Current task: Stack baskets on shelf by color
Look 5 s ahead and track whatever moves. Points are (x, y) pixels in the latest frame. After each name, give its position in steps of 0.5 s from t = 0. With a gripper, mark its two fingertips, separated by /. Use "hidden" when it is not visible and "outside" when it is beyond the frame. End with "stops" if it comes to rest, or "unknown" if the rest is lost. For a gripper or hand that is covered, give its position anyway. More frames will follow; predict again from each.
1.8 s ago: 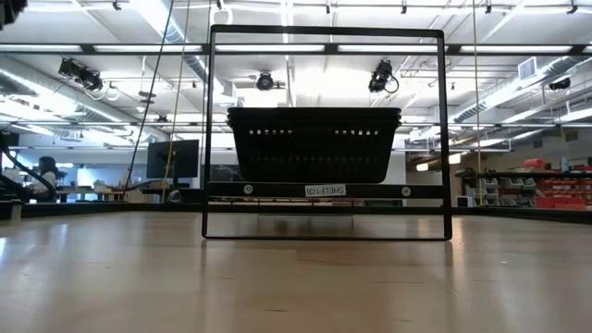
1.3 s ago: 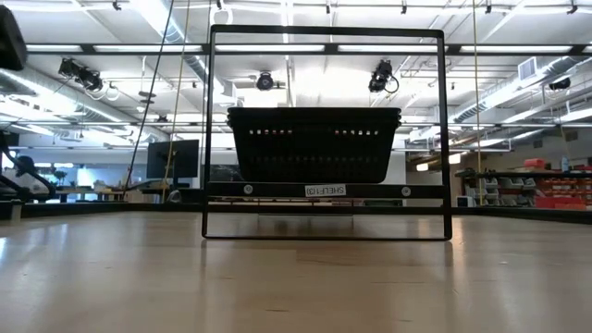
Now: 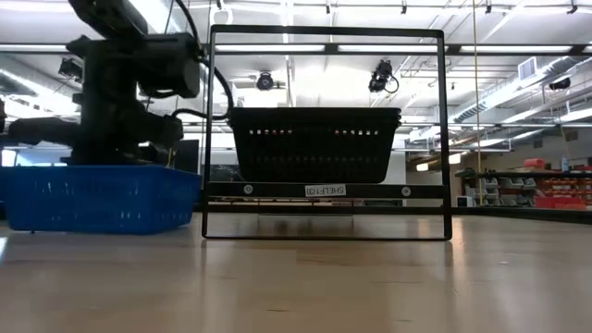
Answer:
blue plastic basket: (99, 199) (100, 199) (100, 199) (100, 199) (100, 199) (102, 182) (190, 70) (260, 21) (275, 12) (282, 7) (285, 33)
robot's left gripper: (107, 218)/(103, 219) (129, 189)/(118, 189) (117, 117)/(98, 105) (76, 128)/(32, 115) (80, 187)/(40, 184) (58, 187)/(56, 187) (163, 69)/(162, 68) (254, 9)/(253, 8) outside outside (289, 10)/(289, 8)

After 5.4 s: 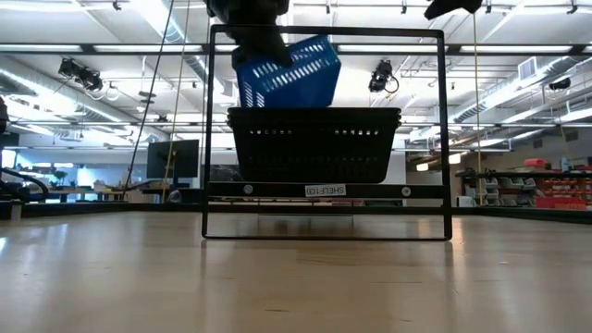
blue plastic basket: (288, 77) (289, 87) (297, 91) (308, 94) (308, 106) (307, 118) (310, 122) hidden hidden hidden hidden
robot's left gripper: (289, 65)/(290, 64) (293, 57)/(293, 57) (288, 89)/(288, 88) (302, 95)/(302, 94) (303, 98)/(303, 98) (300, 118)/(300, 117) (302, 118)/(302, 116) (303, 117)/(303, 116) (303, 117)/(303, 116) (303, 125)/(304, 124) (319, 82)/(320, 79)

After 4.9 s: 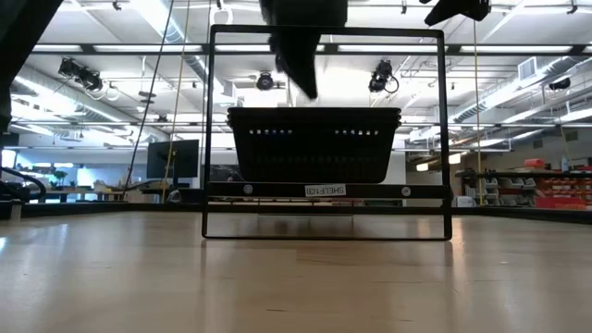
robot's left gripper: (311, 103)/(312, 100) (282, 68)/(283, 65) (256, 39)/(256, 38) (222, 107)/(222, 107) (227, 132)/(227, 132) (243, 149)/(243, 149) (253, 156)/(253, 156) (251, 156)/(252, 155) (231, 165)/(231, 164) (237, 157)/(238, 157) (248, 165)/(248, 165)
robot's right gripper: (423, 5)/(427, 26) (421, 11)/(428, 32) (449, 61)/(458, 77) (410, 82)/(419, 95) (372, 128)/(378, 138) (364, 152)/(371, 159) (363, 154)/(371, 161) (362, 154)/(371, 161) (374, 154)/(382, 161) (367, 148)/(378, 153) (355, 157)/(367, 162)

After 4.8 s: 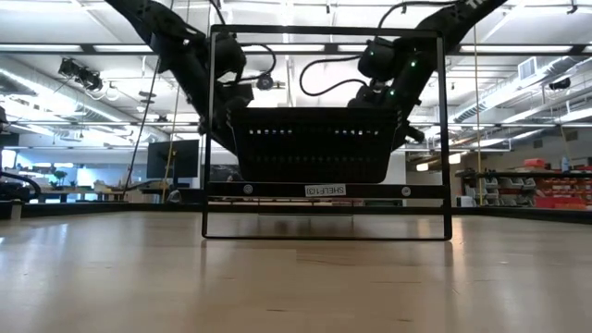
robot's left gripper: (244, 158)/(244, 158) (250, 171)/(250, 171) (259, 168)/(259, 168) (263, 172)/(264, 172) (268, 171)/(268, 171) (267, 171)/(268, 171) (257, 163)/(258, 163) (221, 128)/(221, 127) (219, 16)/(220, 15) outside (169, 10)/(169, 10)
robot's right gripper: (361, 157)/(373, 161) (350, 161)/(363, 167) (345, 159)/(358, 166) (342, 158)/(355, 165) (345, 159)/(358, 166) (347, 161)/(360, 168) (360, 142)/(372, 149) (420, 115)/(432, 126) (443, 48)/(446, 62) (458, 5)/(458, 10) (467, 41)/(467, 41)

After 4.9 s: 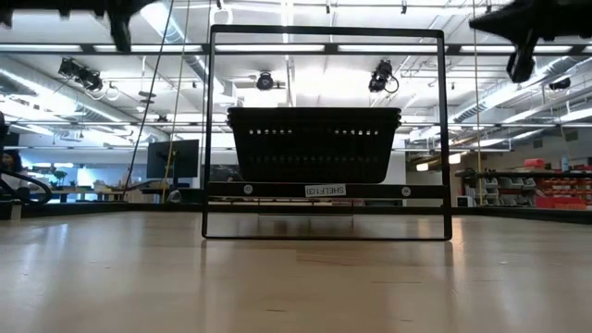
robot's left gripper: outside (159, 52)/(159, 52) (160, 58)/(160, 58) (161, 82)/(160, 82) (155, 86)/(155, 86) stops
robot's right gripper: (467, 25)/(467, 26) (460, 66)/(460, 66) (459, 100)/(459, 101) (459, 105)/(459, 106) (458, 103)/(457, 104) (458, 99)/(457, 99) (456, 89)/(456, 90) stops

